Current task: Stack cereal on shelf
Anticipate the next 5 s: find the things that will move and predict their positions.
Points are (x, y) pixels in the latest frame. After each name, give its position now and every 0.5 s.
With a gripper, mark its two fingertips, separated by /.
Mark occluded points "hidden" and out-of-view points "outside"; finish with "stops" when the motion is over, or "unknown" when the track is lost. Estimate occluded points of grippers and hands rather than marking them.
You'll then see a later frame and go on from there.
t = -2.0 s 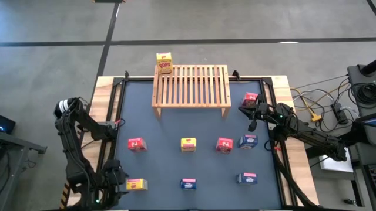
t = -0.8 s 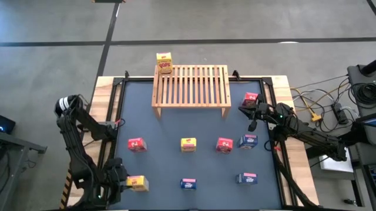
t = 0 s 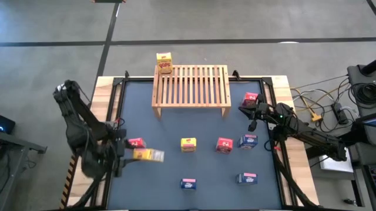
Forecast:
yellow cereal box: (149, 155) (156, 136) (162, 112) (160, 96) (159, 87) (157, 83) (160, 78) (162, 75) stops
robot's left gripper: (141, 150)/(141, 159) (149, 131)/(148, 139) (155, 109)/(155, 116) (153, 92)/(153, 99) (153, 85)/(154, 92) (150, 80)/(151, 86) (154, 73)/(154, 79) (157, 72)/(157, 78) (159, 71)/(158, 77) (157, 71)/(157, 78) (153, 70)/(153, 78)

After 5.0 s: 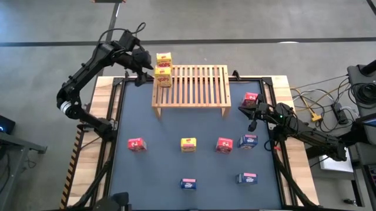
robot's left gripper: (153, 70)/(153, 78) (140, 70)/(141, 80) (139, 100)/(139, 109) (156, 118)/(155, 128) (175, 128)/(174, 138) (182, 130)/(179, 141) (179, 130)/(176, 141) (178, 131)/(176, 142) (182, 132)/(180, 147) (186, 134)/(184, 148) (186, 134)/(185, 148)

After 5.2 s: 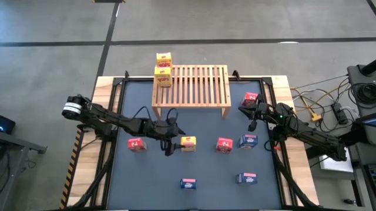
yellow cereal box: (188, 144) (188, 143) (185, 140) (178, 133) (170, 127) (164, 111) (160, 98) (161, 93) stops
robot's left gripper: (186, 135)/(186, 146) (187, 136)/(187, 143) (184, 135)/(183, 141) (172, 125)/(171, 131) (165, 120)/(164, 127) (156, 104)/(157, 111) (155, 93)/(156, 100) (157, 87)/(157, 93) (159, 86)/(159, 93) (161, 84)/(161, 92) (160, 83)/(160, 91)

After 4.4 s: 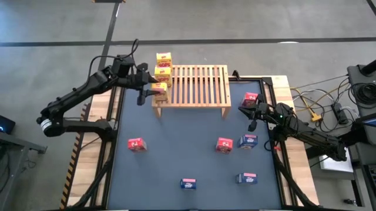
robot's left gripper: (160, 84)/(160, 92) (161, 84)/(160, 92) (160, 84)/(160, 90) (162, 84)/(162, 90) (165, 84)/(164, 90) (165, 84)/(164, 90) (163, 80)/(162, 90) (150, 79)/(151, 90) (138, 89)/(138, 100) (127, 97)/(128, 108) (126, 105)/(125, 116)

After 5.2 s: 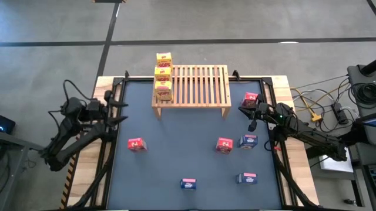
robot's left gripper: (129, 106)/(128, 116) (138, 103)/(136, 113) (137, 101)/(136, 112) (138, 101)/(137, 111) (143, 100)/(141, 110) (143, 99)/(142, 109) (143, 100)/(142, 110) (144, 100)/(142, 110) stops
robot's right gripper: (238, 108)/(238, 108) (238, 108)/(238, 108) (238, 108)/(238, 108) (238, 108)/(238, 108) (238, 107)/(238, 107) (239, 104)/(239, 104) (244, 99)/(244, 99) (244, 105)/(244, 102) (234, 129)/(234, 126) (239, 143)/(240, 135) (244, 143)/(246, 133)

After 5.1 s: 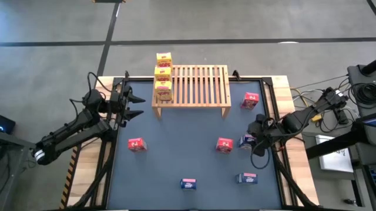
blue cereal box: (247, 141) (248, 141) (248, 141) (245, 135) (235, 119) (225, 104) (215, 90) (204, 75) (196, 64) stops
robot's right gripper: (245, 144)/(246, 134) (248, 146)/(249, 136) (248, 145)/(249, 138) (248, 144)/(248, 139) (246, 134)/(247, 128) (229, 106)/(231, 99) (207, 69)/(208, 63) (199, 63)/(199, 57) (198, 62)/(199, 56) (196, 64)/(196, 58) (193, 63)/(193, 58)

